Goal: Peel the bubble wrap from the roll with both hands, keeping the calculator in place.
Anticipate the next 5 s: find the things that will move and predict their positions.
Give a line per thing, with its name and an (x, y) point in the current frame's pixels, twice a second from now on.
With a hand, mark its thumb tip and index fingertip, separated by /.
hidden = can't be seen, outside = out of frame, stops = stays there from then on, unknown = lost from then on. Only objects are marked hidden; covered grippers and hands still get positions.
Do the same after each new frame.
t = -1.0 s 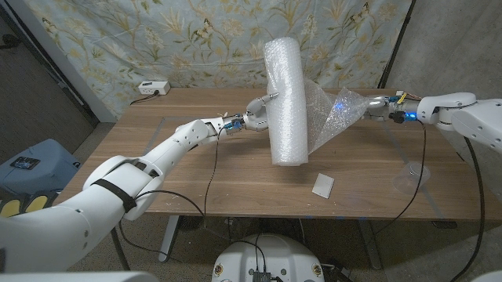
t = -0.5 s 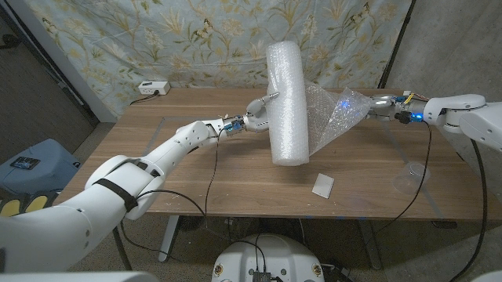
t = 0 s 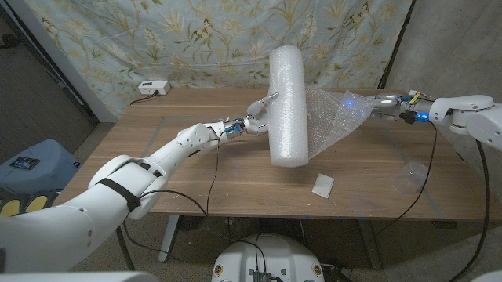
bubble wrap roll: (289, 107) (289, 107) (288, 107) (285, 108) (283, 109) (282, 110) (282, 110) (281, 110) (279, 110) stops
left robot hand: (278, 93)/(293, 110) (276, 93)/(291, 110) (273, 93)/(289, 110) (271, 94)/(286, 110) (270, 94)/(285, 110) (268, 95)/(283, 110) (268, 95)/(283, 110) (266, 95)/(282, 110) (264, 95)/(280, 110) stops
right robot hand: (350, 101)/(345, 104) (352, 101)/(347, 104) (353, 101)/(348, 104) (354, 102)/(352, 105) (356, 102)/(356, 106) (358, 103)/(361, 107) (362, 103)/(365, 106) (365, 102)/(367, 105) (367, 102)/(369, 105) (370, 102)/(373, 104) (376, 101)/(378, 104)

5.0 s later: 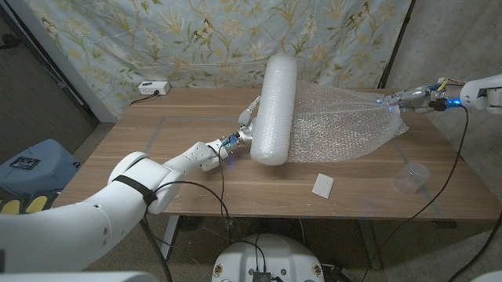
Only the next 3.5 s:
bubble wrap roll: (276, 110) (274, 112) (272, 113) (269, 114) (264, 116) (255, 116) (246, 116) (238, 117)
left robot hand: (261, 96)/(277, 111) (259, 96)/(275, 112) (256, 98)/(273, 113) (254, 99)/(270, 114) (248, 101)/(264, 117) (239, 111)/(255, 125) (231, 120)/(247, 133) (222, 130)/(238, 141)
right robot hand: (376, 101)/(378, 104) (380, 100)/(382, 103) (384, 98)/(386, 101) (388, 96)/(391, 99) (389, 96)/(391, 99) (381, 97)/(384, 100) (373, 98)/(376, 101) (366, 99)/(369, 103)

